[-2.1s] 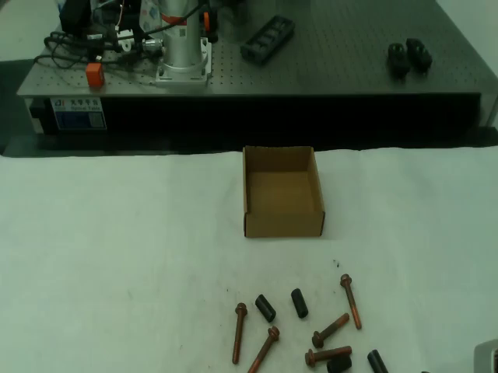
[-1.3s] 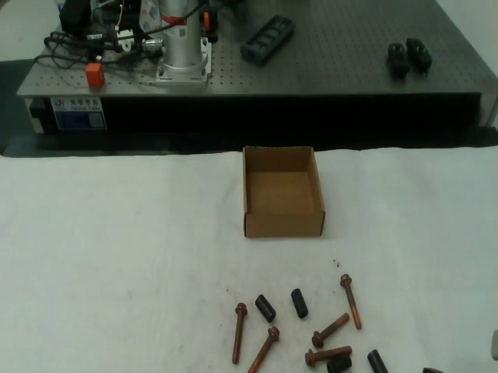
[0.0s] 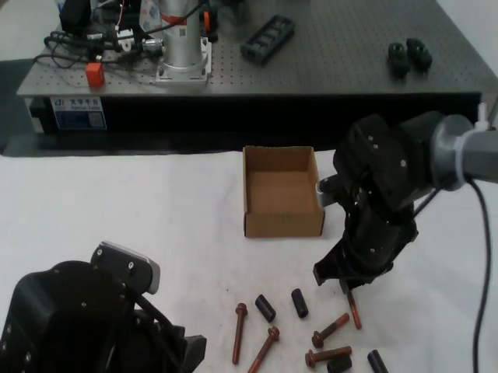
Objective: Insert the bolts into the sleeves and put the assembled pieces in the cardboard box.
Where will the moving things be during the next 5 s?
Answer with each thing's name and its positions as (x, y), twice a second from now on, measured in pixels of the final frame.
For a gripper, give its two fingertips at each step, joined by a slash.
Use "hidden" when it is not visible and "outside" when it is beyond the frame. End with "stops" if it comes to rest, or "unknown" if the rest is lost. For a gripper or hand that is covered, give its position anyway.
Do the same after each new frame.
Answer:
long copper bolt: (351, 301) (351, 301) (397, 305) (436, 315) (446, 345) (442, 342) (416, 291) (355, 176) (338, 205) (321, 235) (301, 226)
black sleeve: hidden hidden hidden hidden hidden hidden hidden (327, 282) (322, 266) (317, 250) (310, 229)
left gripper: (201, 344)/(181, 332) (202, 342)/(182, 329) (240, 322)/(223, 310) (279, 320)/(265, 310) (314, 371)/(304, 371) (321, 371)/(313, 371) (326, 359)/(318, 352) (336, 298)/(328, 286) (331, 281)/(323, 269) (327, 264)/(319, 253) (311, 223)/(307, 214)
right gripper: (346, 290)/(360, 281) (343, 305)/(357, 300) (390, 308)/(403, 303) (431, 318)/(442, 314) (442, 349)/(453, 345) (436, 345)/(447, 340) (408, 290)/(416, 282) (352, 171)/(357, 162) (340, 188)/(345, 177) (328, 206)/(332, 193) (342, 226)/(345, 213)

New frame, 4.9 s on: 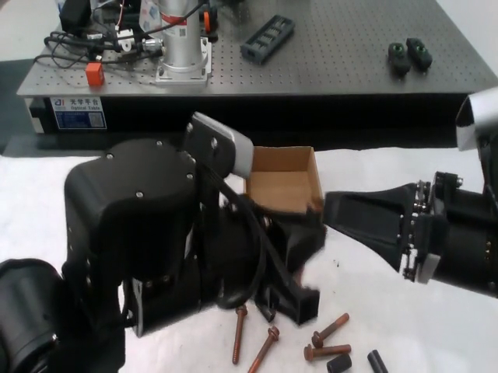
long copper bolt: (306, 244) (280, 153) (304, 176) (310, 207) (310, 207) hidden hidden (310, 207) stops
black sleeve: (310, 229) hidden hidden (310, 202) (310, 202) hidden hidden (310, 202) stops
black sleeve: hidden (300, 303) (300, 303) (300, 303) (300, 303) (298, 305) (339, 288) (405, 272) (398, 270) (326, 241) (299, 218)
long copper bolt: (239, 332) (239, 332) (239, 332) (239, 332) (239, 332) (239, 332) (239, 332) (243, 327) (260, 282) (287, 189) (298, 151)
black sleeve: (265, 308) (265, 308) (265, 308) (265, 308) (265, 308) (265, 308) (265, 308) (265, 308) hidden (274, 301) (274, 301)
left gripper: (320, 240)/(313, 230) (276, 154)/(286, 152) (297, 174)/(308, 172) (291, 176)/(310, 171) (225, 72)/(245, 70) (210, 192)/(227, 192) (222, 297)/(239, 301) (236, 331)/(251, 337) (257, 289)/(264, 289) (291, 195)/(290, 190) (305, 156)/(301, 150)
right gripper: (327, 214)/(330, 200) (402, 274)/(406, 265) (410, 280)/(413, 270) (391, 301)/(391, 291) (300, 297)/(321, 293) (297, 308)/(313, 305) (336, 296)/(350, 291) (400, 287)/(412, 278) (389, 288)/(399, 277) (317, 259)/(322, 249) (289, 235)/(293, 225)

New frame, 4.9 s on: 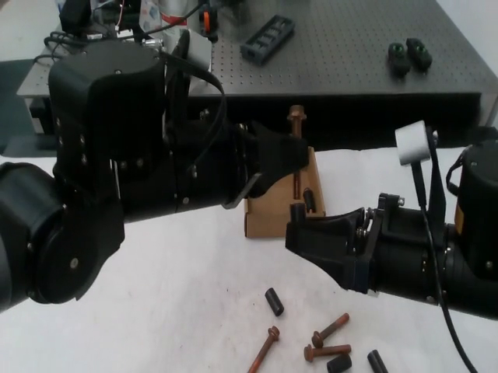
black sleeve: (298, 223) (301, 197) (321, 171) (285, 172) (286, 190) hidden hidden hidden hidden hidden hidden
long copper bolt: (297, 151) (300, 154) (321, 181) (286, 177) (287, 194) hidden hidden (287, 194) hidden hidden hidden
long copper bolt: (263, 351) (263, 351) (263, 351) (263, 351) (263, 351) (256, 345) (256, 348) (256, 343) (222, 297) (178, 242) (147, 192)
left gripper: (304, 155)/(300, 149) (309, 159)/(304, 152) (293, 161)/(286, 148) (257, 271)/(250, 257) (257, 347)/(275, 354) (254, 339)/(266, 344) (250, 337)/(273, 355) (250, 339)/(264, 349) (225, 297)/(228, 298) (192, 245)/(187, 236) (168, 198)/(155, 182)
right gripper: (289, 240)/(293, 231) (290, 213)/(295, 203) (314, 180)/(318, 170) (280, 176)/(293, 175) (276, 166)/(298, 166) (315, 78)/(337, 74) (338, 88)/(356, 79) (359, 144)/(381, 138) (335, 203)/(355, 198) (300, 262)/(316, 257) (275, 312)/(287, 308)

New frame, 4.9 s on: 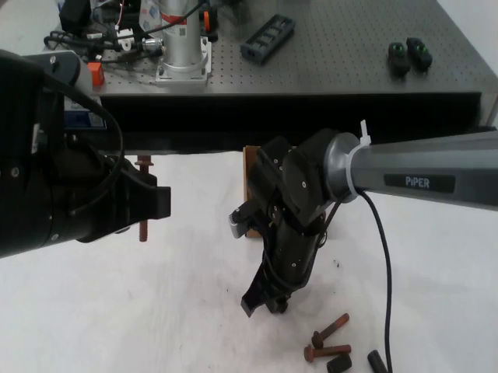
black sleeve: hidden hidden hidden (286, 190) (286, 190) (286, 190) (286, 190) (286, 190) (286, 190) (297, 189) (300, 189)
long copper bolt: hidden hidden hidden (287, 194) (287, 194) (287, 194) (287, 194) (287, 194) (287, 194) (296, 194) (299, 194)
long copper bolt: (144, 197) (157, 171) (165, 162) (180, 161) (238, 156) (276, 174) (289, 152) (302, 131) (288, 166) (278, 195) (276, 200)
black sleeve: (278, 300) (291, 314) (296, 320) (295, 315) (287, 285) (281, 239) (292, 183) (303, 128) (287, 159) (276, 192) (275, 197)
left gripper: (167, 203)/(153, 187) (172, 177)/(162, 162) (175, 168)/(167, 154) (188, 165)/(183, 151) (245, 148)/(240, 140) (280, 169)/(274, 162) (278, 169)/(272, 161) (276, 169)/(270, 161) (267, 207)/(262, 199) (264, 216)/(259, 208) (263, 220)/(259, 212)
right gripper: (272, 309)/(284, 305) (288, 324)/(300, 319) (296, 329)/(308, 324) (294, 326)/(305, 318) (280, 304)/(284, 291) (271, 256)/(276, 246) (283, 201)/(288, 189) (294, 146)/(299, 132) (280, 166)/(292, 161) (276, 169)/(294, 167) (309, 266)/(317, 245)

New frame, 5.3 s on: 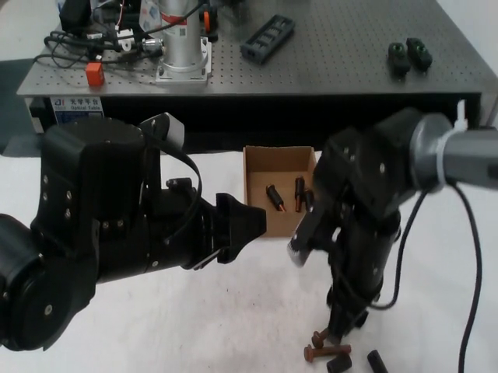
short copper bolt: (330, 330) (328, 329) (322, 319) (318, 315) (352, 283) (410, 230) (445, 209) (447, 207) (447, 207) (449, 169) (402, 125)
black sleeve: (339, 364) (339, 364) (339, 364) (339, 364) (339, 364) (339, 364) hidden hidden hidden hidden (348, 206)
left gripper: (263, 222)/(259, 215) (264, 224)/(260, 217) (265, 224)/(261, 217) (262, 239)/(258, 232) (276, 276)/(280, 270) (302, 332)/(316, 327) (338, 371)/(352, 369) (339, 371)/(346, 363) (338, 371)/(342, 360) (333, 318)/(342, 307) (344, 244)/(346, 233)
right gripper: (335, 340)/(332, 305) (329, 340)/(322, 314) (323, 332)/(323, 314) (317, 325)/(324, 313) (348, 288)/(358, 279) (402, 229)/(416, 225) (436, 204)/(451, 201) (439, 202)/(453, 197) (438, 202)/(452, 197) (440, 165)/(449, 156) (394, 119)/(400, 107)

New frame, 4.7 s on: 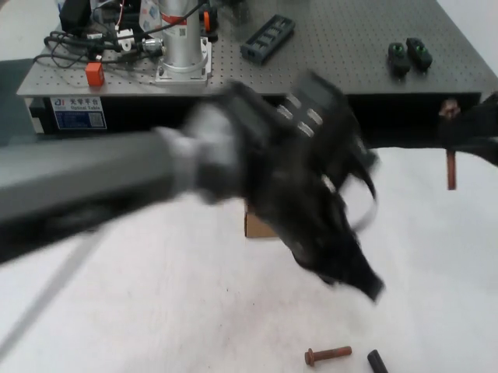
long copper bolt: hidden hidden hidden hidden (276, 200) (276, 200) (276, 200) (271, 205) (265, 211) hidden hidden
black sleeve: hidden hidden hidden hidden (275, 197) (275, 197) (275, 198) (269, 203) (261, 209) hidden hidden
short copper bolt: (451, 144) (370, 112) (355, 142) (340, 173) (305, 144) (286, 152) (280, 171) (284, 182) (290, 192) stops
black sleeve: hidden (348, 206) (343, 193) (339, 181) (306, 135) (286, 144) (282, 166) (285, 177) (290, 187) stops
left gripper: (328, 281)/(342, 271) (356, 220)/(349, 208) (351, 204)/(345, 193) (347, 188)/(341, 177) (314, 149)/(307, 138) (283, 150)/(291, 148) (275, 173)/(286, 172) (221, 136)/(236, 136) (154, 84)/(174, 84) (139, 194)/(150, 182) (171, 266)/(173, 251)
right gripper: (442, 140)/(447, 128) (363, 105)/(368, 93) (353, 119)/(358, 105) (343, 133)/(349, 116) (381, 151)/(386, 134) (425, 260)/(428, 248) (386, 356)/(400, 347) (341, 353)/(354, 344) (298, 328)/(307, 317) (247, 371)/(251, 367) (280, 353)/(269, 334)

